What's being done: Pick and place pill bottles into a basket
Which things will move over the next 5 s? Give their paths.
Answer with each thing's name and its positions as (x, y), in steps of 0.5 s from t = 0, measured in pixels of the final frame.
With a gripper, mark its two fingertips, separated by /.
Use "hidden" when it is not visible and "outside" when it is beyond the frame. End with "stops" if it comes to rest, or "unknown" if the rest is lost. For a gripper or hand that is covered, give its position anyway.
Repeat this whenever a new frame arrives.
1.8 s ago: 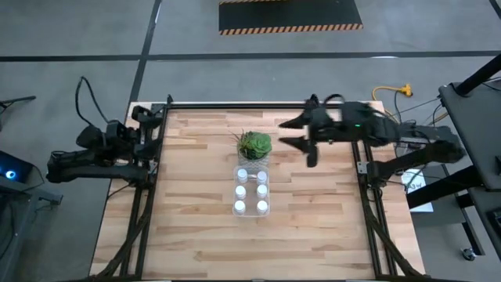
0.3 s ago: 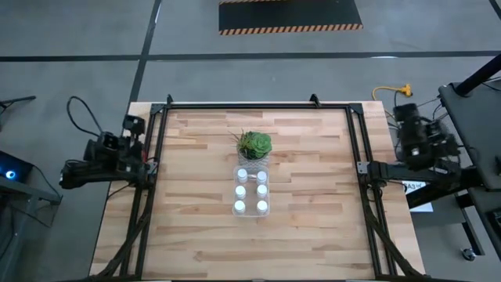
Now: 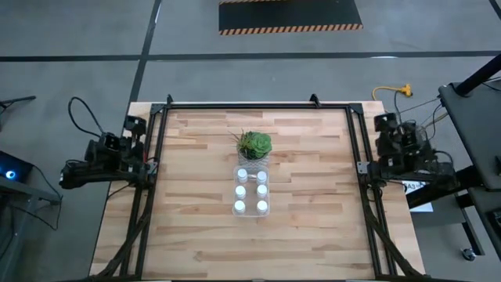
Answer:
robot's left gripper: (149, 126)/(148, 143) (164, 133)/(163, 149) (175, 145)/(173, 162) (194, 156)/(191, 171) (198, 164)/(195, 178) stops
robot's right gripper: (382, 131)/(381, 119) (354, 140)/(354, 128) (327, 150)/(329, 139) (316, 160)/(317, 150) stops

